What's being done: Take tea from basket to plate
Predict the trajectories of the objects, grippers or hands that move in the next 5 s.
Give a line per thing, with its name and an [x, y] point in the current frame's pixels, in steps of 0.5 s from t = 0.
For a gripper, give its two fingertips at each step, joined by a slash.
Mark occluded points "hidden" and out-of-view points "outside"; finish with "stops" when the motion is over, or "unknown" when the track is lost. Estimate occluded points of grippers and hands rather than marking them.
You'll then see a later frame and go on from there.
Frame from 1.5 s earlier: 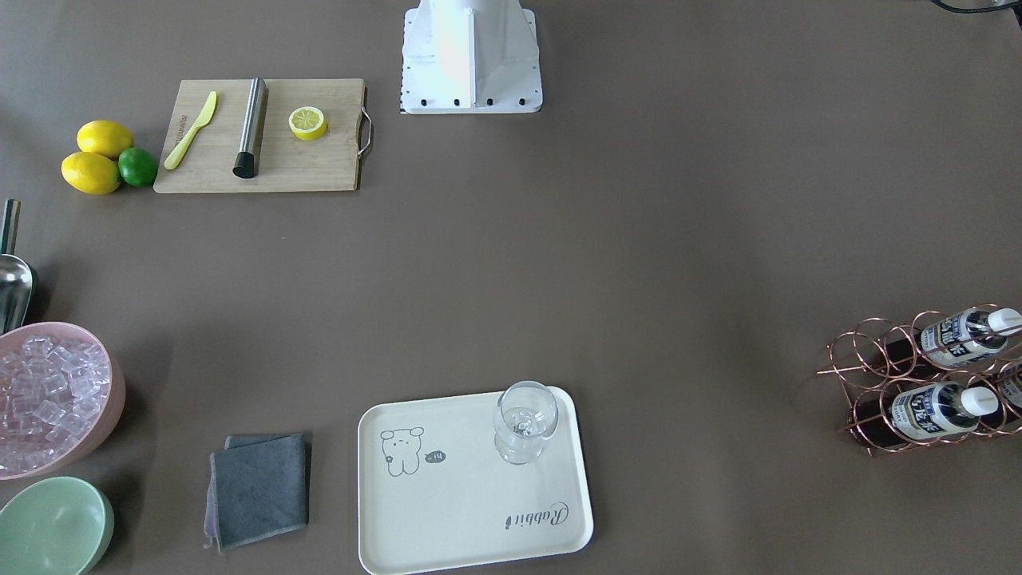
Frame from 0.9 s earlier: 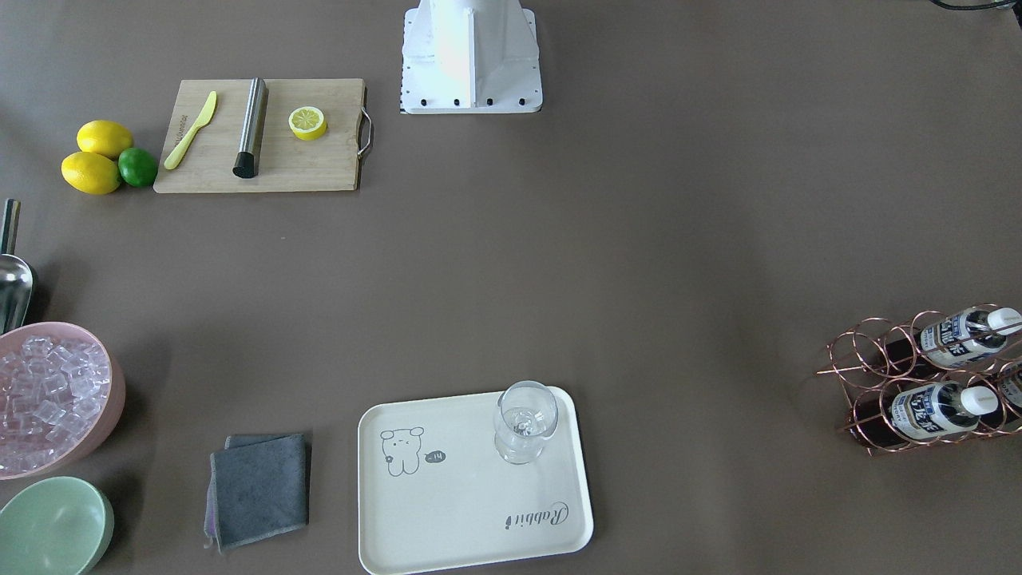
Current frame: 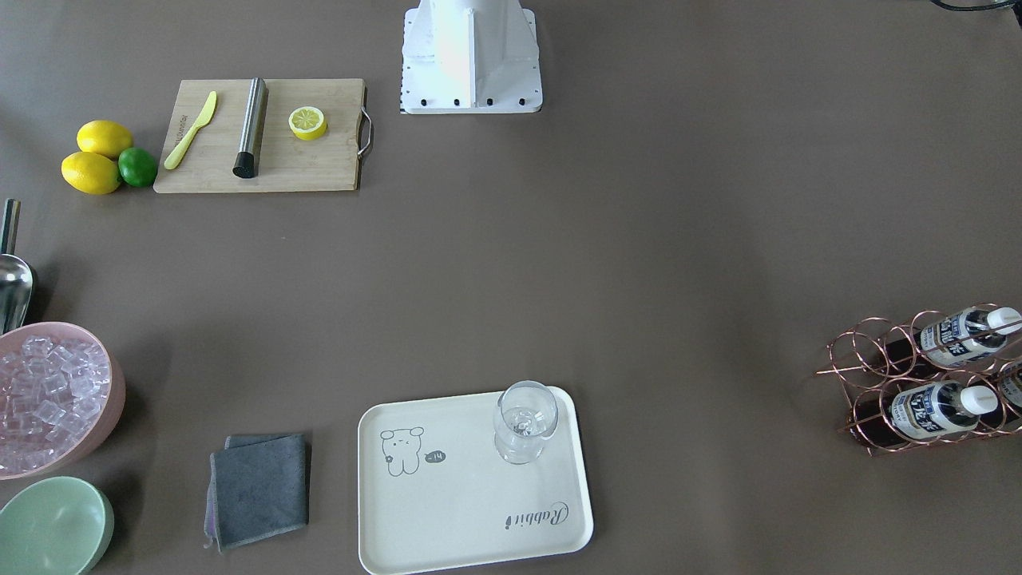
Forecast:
copper wire basket: [936, 380] [936, 380] [936, 380] [943, 378] [952, 376] [962, 374] [876, 355] [784, 330] [703, 302] [629, 274] [560, 245]
tea bottle with white cap: [923, 414] [923, 414] [923, 414] [931, 413] [942, 413] [952, 412] [845, 396] [739, 371] [655, 340] [583, 310] [519, 280]
tea bottle with white cap: [950, 342] [950, 342] [950, 342] [959, 340] [969, 339] [979, 337] [888, 321] [793, 296] [712, 266] [636, 237] [565, 208]
tea bottle with white cap: [1019, 388] [1019, 388] [1019, 388] hidden hidden hidden hidden [875, 363] [792, 329] [714, 294] [640, 258]
robot's left gripper: outside outside outside outside outside outside outside/[1012, 305] [912, 291]/[901, 271] [805, 249]/[795, 231] [674, 181]/[666, 166] [597, 142]/[589, 127]
robot's right gripper: outside outside outside outside outside outside outside outside outside outside [97, 253]/[27, 315]

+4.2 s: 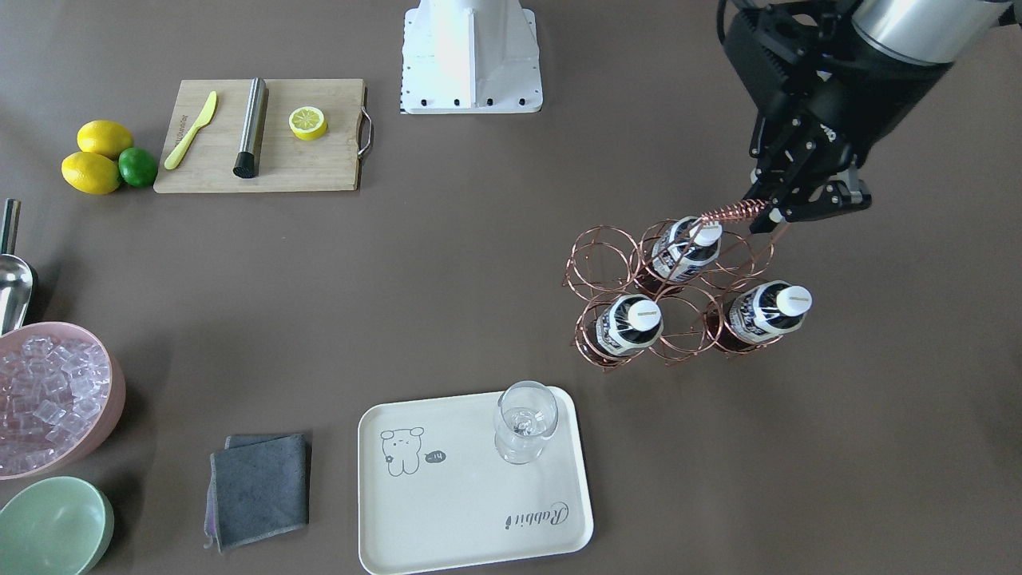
copper wire basket: [671, 291] [601, 262] [532, 234] [482, 214] stops
tea bottle with white cap: [621, 327] [557, 298] [493, 269] [445, 247] [436, 245] [427, 244] stops
tea bottle with white cap: [679, 254] [607, 225] [536, 196] [485, 177] [482, 179] stops
tea bottle with white cap: [759, 315] [684, 279] [610, 244] [556, 221] [550, 228] [545, 235] stops
robot's left gripper: [754, 228]/[745, 211] [639, 160]/[631, 145] [566, 131]/[558, 117] [518, 117]/[511, 104] [506, 119]/[501, 106] [498, 122]/[494, 110] [497, 122]/[494, 109] [501, 124]/[498, 112] stops
robot's right gripper: outside outside [181, 247]/[118, 307] [280, 226]/[224, 289] [329, 216]/[279, 277] [379, 201]/[333, 262] [406, 181]/[364, 242] [432, 171]/[393, 229] [436, 178]/[397, 232] [438, 188]/[400, 239] [439, 200]/[406, 243]

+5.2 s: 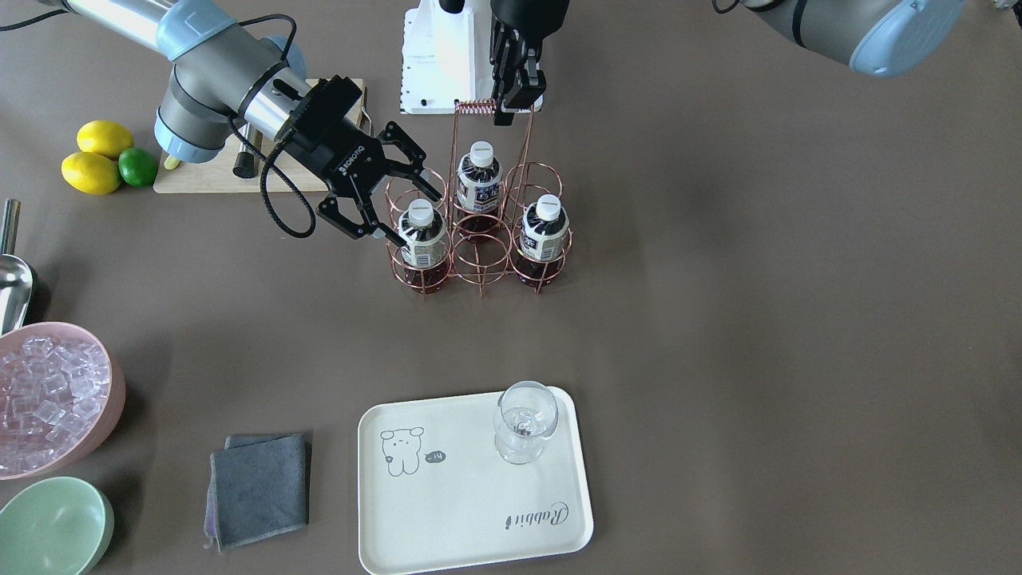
copper wire basket: [481, 216] [481, 216] [480, 215] [476, 212] [477, 214] [488, 214] [505, 215] [521, 216] [628, 244] [739, 274] [850, 304]
tea bottle with white cap: [423, 243] [423, 241] [423, 237] [421, 208] [406, 210] [406, 254] [413, 319] [420, 384] [412, 416] [403, 446] [395, 477]
tea bottle with white cap: [479, 185] [479, 185] [479, 185] [479, 181] [479, 182] [490, 183] [508, 184] [525, 185] [632, 210] [744, 236] [856, 261]
tea bottle with white cap: [543, 238] [543, 238] [542, 238] [538, 238] [539, 239] [553, 240] [574, 241] [595, 241] [707, 263] [824, 285] [940, 308]
robot's left gripper: [504, 127]/[500, 115] [504, 127]/[500, 115] [504, 127]/[500, 115] [503, 127]/[500, 115] [505, 127]/[502, 115] [507, 128]/[504, 116] [519, 130]/[515, 118] [551, 134]/[547, 121] [675, 165]/[668, 151] [855, 197]/[842, 181] [1001, 217]/[984, 202]
robot's right gripper: [438, 205]/[410, 243] [438, 214]/[421, 237] [443, 196]/[429, 216] [441, 168]/[425, 188] [416, 176]/[397, 198] [413, 178]/[392, 200] [409, 252]/[384, 276] [442, 355]/[414, 380] [434, 435]/[404, 459] [423, 466]/[394, 487] [406, 466]/[380, 486]

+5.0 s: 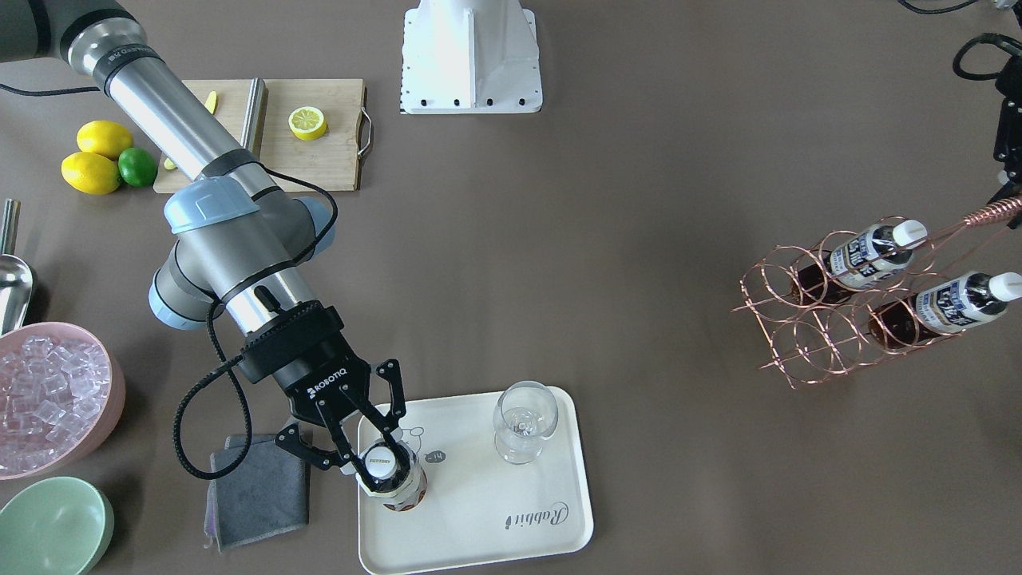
copper wire basket: [853, 305] [890, 331] [924, 357] [936, 380] [934, 383] [931, 383] stops
tea bottle with white cap: [859, 262] [901, 293] [940, 323] [948, 345] [946, 337] [943, 336] [934, 345] stops
tea bottle with white cap: [944, 308] [973, 351] [1001, 392] [1011, 414] [1009, 414] [1007, 410] stops
robot's left gripper: [1004, 218]/[988, 203] outside outside outside outside outside outside outside outside outside outside
robot's right gripper: [406, 467]/[380, 486] [417, 461]/[391, 480] [421, 456]/[397, 475] [423, 454]/[394, 476] [436, 431]/[368, 483] [427, 435]/[353, 492] [395, 400]/[308, 461] [242, 383]/[145, 432] [103, 327]/outside outside outside

